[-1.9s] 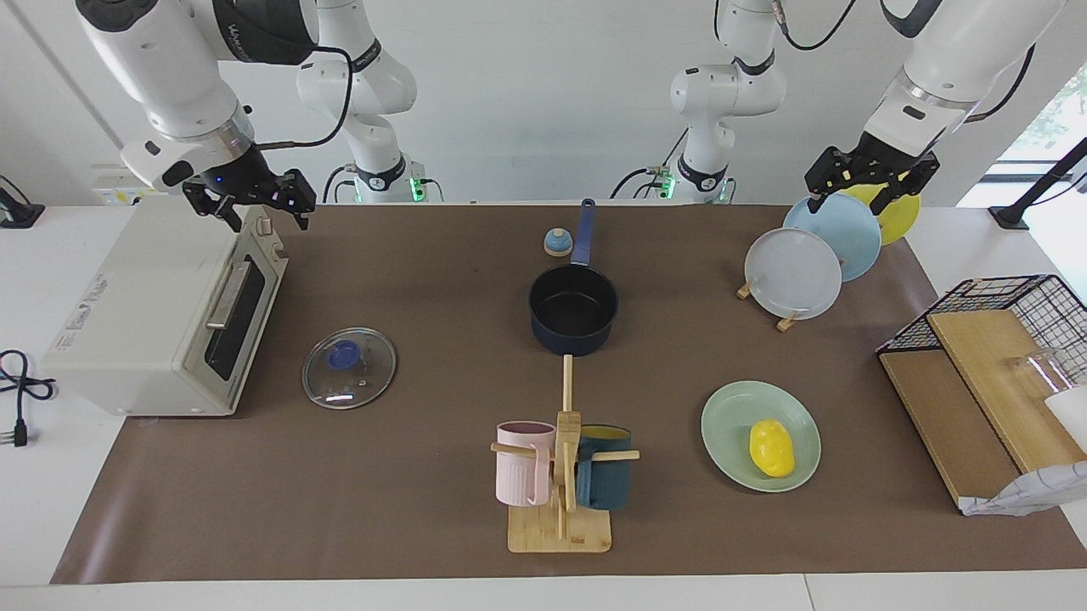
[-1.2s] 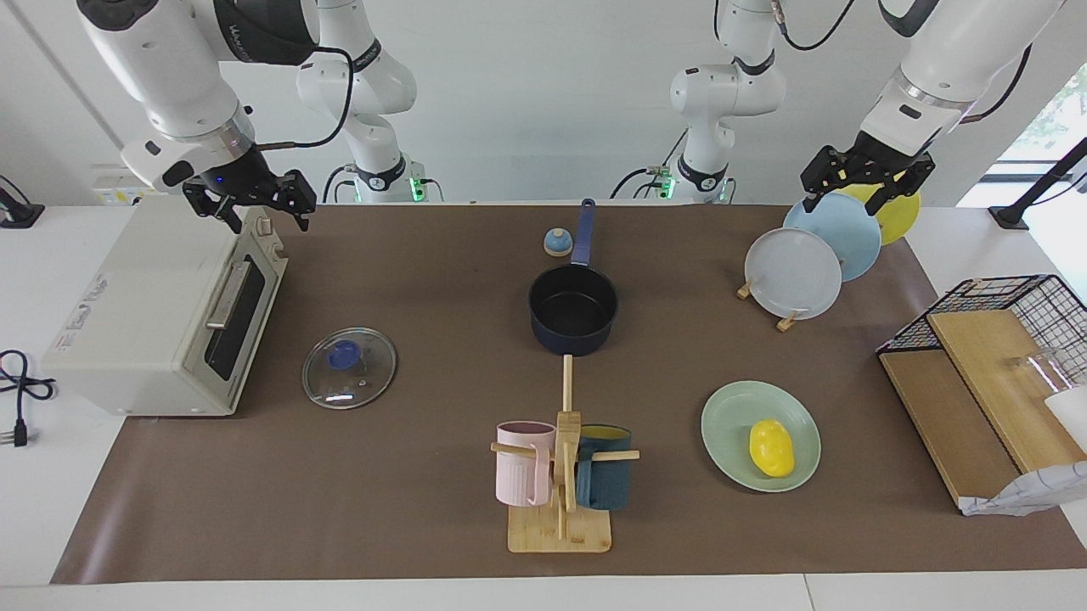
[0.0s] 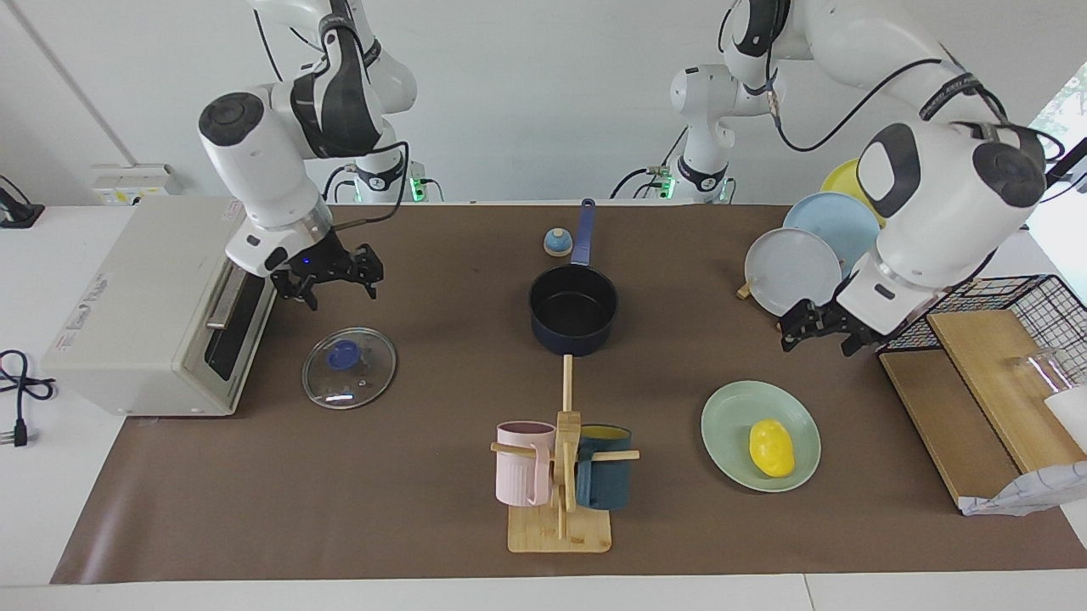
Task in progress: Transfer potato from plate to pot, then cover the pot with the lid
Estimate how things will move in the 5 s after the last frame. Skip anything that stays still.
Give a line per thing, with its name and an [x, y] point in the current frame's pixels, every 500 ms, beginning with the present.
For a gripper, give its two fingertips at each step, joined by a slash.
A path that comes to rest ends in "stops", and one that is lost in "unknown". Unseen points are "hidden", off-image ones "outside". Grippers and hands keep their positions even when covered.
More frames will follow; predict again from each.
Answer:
yellow potato: [771, 448] [771, 448] [771, 448] [771, 448] [773, 448] [760, 381] [659, 293] [590, 286] [576, 299] [573, 307] [574, 310]
glass lid with blue knob: [348, 367] [348, 367] [348, 367] [348, 367] [348, 367] [347, 356] [368, 320] [382, 304] stops
robot's left gripper: [789, 350]/[845, 353] [767, 427]/[818, 427] [752, 442]/[801, 438] [752, 448]/[799, 441] [759, 448]/[789, 444] [761, 393]/[795, 391] [645, 286]/[678, 283] [565, 279]/[593, 278] [561, 304]/[589, 303] [557, 309]/[583, 307] [557, 310]/[595, 307]
robot's right gripper: [319, 308]/[373, 298] [326, 347]/[376, 334] [320, 361]/[368, 348] [320, 367]/[367, 354] [322, 365]/[367, 353] [332, 358]/[358, 351] [354, 319]/[378, 311] [373, 297]/[398, 290] stops

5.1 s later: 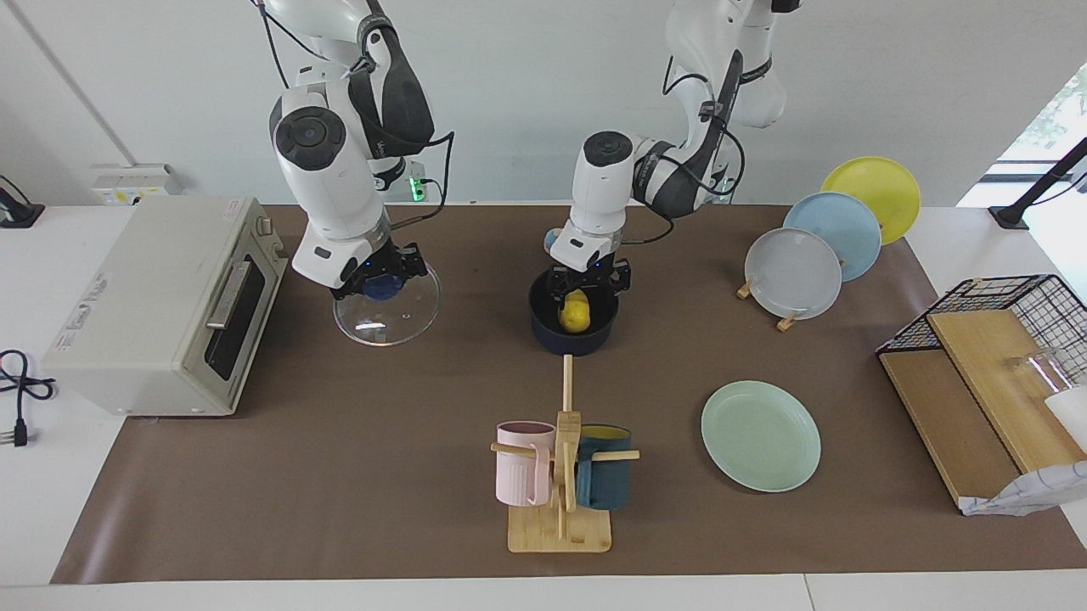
glass lid with blue knob: [386, 302] [443, 296] [556, 279] [568, 291] stops
robot's left gripper: [562, 307]/[605, 303] [668, 272]/[721, 268] [803, 259]/[861, 260] [813, 248]/[871, 248] [813, 223]/[872, 223] [807, 221]/[865, 222] [815, 216]/[874, 216] stops
robot's right gripper: [374, 298]/[399, 291] [434, 291]/[459, 286] [546, 277]/[568, 275] [557, 285]/[579, 284] [560, 288]/[581, 287] [560, 292]/[581, 291] [561, 294]/[581, 293] stops

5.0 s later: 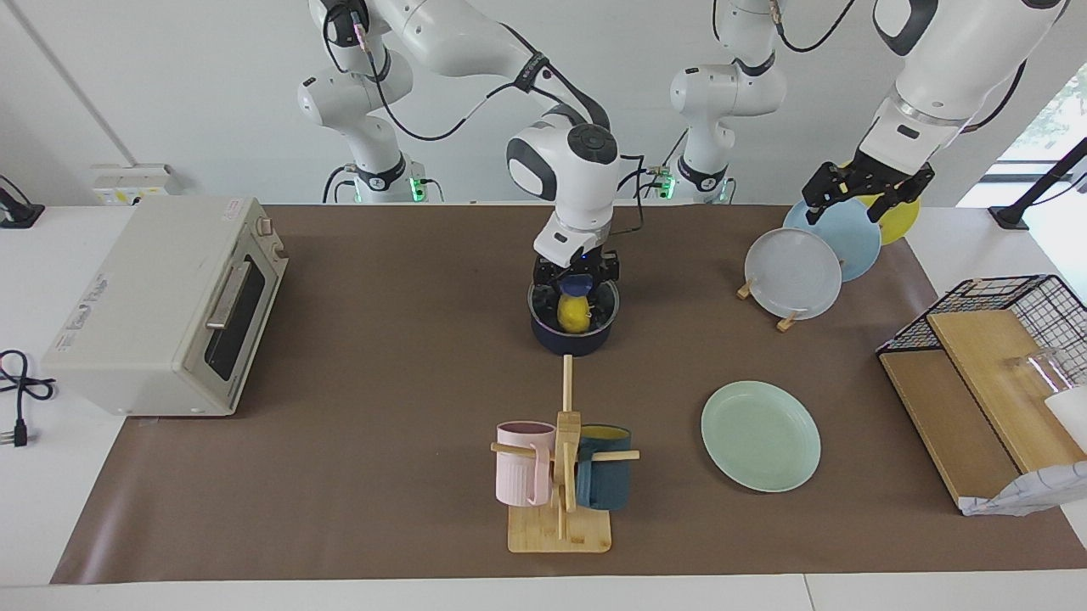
robot's right gripper: [556, 296]/[591, 293] [548, 292]/[594, 290] [433, 260]/[490, 261] [328, 236]/[389, 234] [285, 227]/[346, 227] [270, 234]/[330, 234] [266, 233]/[328, 233] [261, 222]/[322, 222] stops

